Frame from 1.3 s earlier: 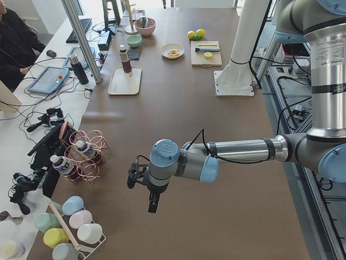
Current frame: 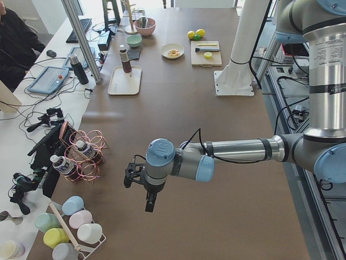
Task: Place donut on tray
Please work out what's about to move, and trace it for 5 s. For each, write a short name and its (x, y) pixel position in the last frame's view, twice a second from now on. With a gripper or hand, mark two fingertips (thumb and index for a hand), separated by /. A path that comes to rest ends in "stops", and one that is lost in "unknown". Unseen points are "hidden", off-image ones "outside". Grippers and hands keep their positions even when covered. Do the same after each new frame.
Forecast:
white round plate: (172, 51) (172, 51) (172, 51) (172, 51) (172, 51) (172, 51) (173, 51) (173, 51) (172, 50) (167, 46) (164, 47)
golden glazed donut: (174, 53) (174, 53) (174, 53) (174, 53) (174, 53) (174, 53) (174, 53) (175, 53) (174, 52) (169, 48) (166, 49)
robot's left gripper: (149, 208)/(153, 187) (148, 207)/(152, 186) (147, 205)/(151, 185) (147, 205)/(151, 184) (146, 205)/(151, 184) (146, 205)/(151, 185) (147, 206)/(151, 185) (147, 205)/(151, 185) (146, 204)/(150, 184) (144, 203)/(149, 183) (140, 198)/(145, 178)
robot's right gripper: (165, 10)/(164, 5) (164, 9)/(163, 5) (163, 19)/(162, 15) (166, 34)/(164, 31) (169, 44)/(168, 40) (171, 46)/(169, 42) (171, 47)/(170, 45) (171, 47)/(171, 46) (171, 46)/(171, 46) (167, 39)/(167, 39) (162, 42)/(162, 42)

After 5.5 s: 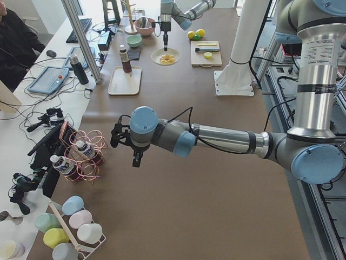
robot's left gripper: (137, 165)/(141, 145) (142, 120)/(144, 103) (148, 98)/(148, 83) (151, 88)/(150, 73) (153, 85)/(153, 71) (155, 83)/(155, 69) (157, 79)/(156, 65) (159, 78)/(158, 65) (159, 74)/(158, 67) (162, 73)/(161, 67) (162, 71)/(162, 69)

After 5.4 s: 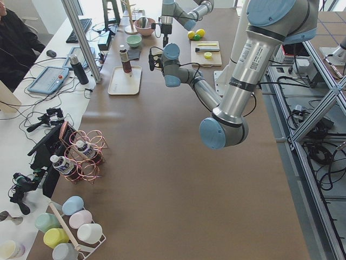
white round plate: (165, 60) (165, 60) (164, 61) (163, 64) (163, 75) (162, 85) (158, 89) (154, 93) (147, 90) (136, 81) (130, 77)
golden glazed donut: hidden hidden hidden (164, 71) (165, 79) (163, 89) (159, 93) (155, 97) (148, 94) (139, 84) (134, 80)
reacher stick with green handle: hidden hidden hidden hidden hidden (40, 43) hidden hidden hidden (26, 30) (26, 30)
hand on the right: outside outside outside (36, 54)/(37, 57) (31, 50)/(35, 52) (27, 45)/(32, 47) outside outside outside outside outside
robot's left gripper: (162, 71)/(162, 69) (162, 72)/(162, 71) (162, 73)/(162, 72) (163, 75)/(163, 75) (164, 86)/(164, 86) (163, 105)/(163, 104) (161, 116)/(161, 116) (158, 114)/(158, 113) (150, 97)/(150, 97) (142, 88)/(142, 87) (132, 84)/(132, 84)
robot's right gripper: (165, 55)/(165, 55) (164, 54)/(164, 54) (163, 53)/(164, 53) (161, 49)/(163, 49) (158, 44)/(161, 43) (156, 39)/(159, 38) (157, 32)/(159, 29) (163, 23)/(163, 18) (167, 14)/(166, 9) (168, 10)/(167, 5) (168, 9)/(167, 4)

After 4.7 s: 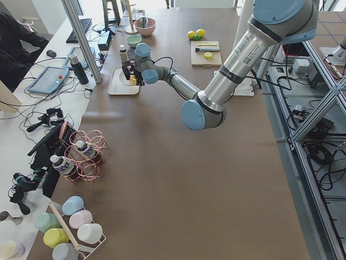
white round plate: (132, 77) (128, 78) (125, 79) (123, 80) stops
golden glazed donut: (136, 80) (132, 81) (129, 82) stops
reacher stick with green handle: (26, 30) (26, 30) (25, 30) (25, 30) (25, 30) (27, 32) (35, 41) (41, 46) stops
hand on the left: outside outside outside outside outside outside outside (35, 57)/(35, 61) (30, 57)/(32, 61) stops
hand on the right: outside outside outside outside outside (40, 49)/(44, 49) (39, 48)/(43, 47) (38, 47)/(42, 45) (38, 45)/(42, 42) (39, 44)/(44, 41) (42, 44)/(48, 42)
robot's left gripper: (138, 86)/(138, 85) (130, 86)/(130, 85) (128, 88)/(128, 87) (129, 88)/(129, 88) (131, 90)/(128, 86) (132, 89)/(127, 79) (137, 94)/(133, 83) (144, 115)/(141, 102) (143, 149)/(143, 134) (139, 189)/(143, 170) (150, 205)/(154, 183)

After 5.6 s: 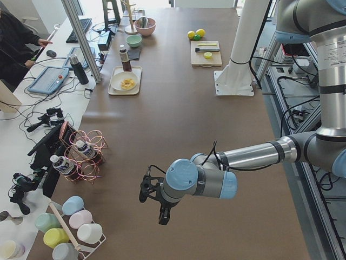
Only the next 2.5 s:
robot's left gripper: (161, 218)/(165, 195) (148, 201)/(152, 181) (147, 191)/(151, 172) (147, 189)/(151, 170) stops

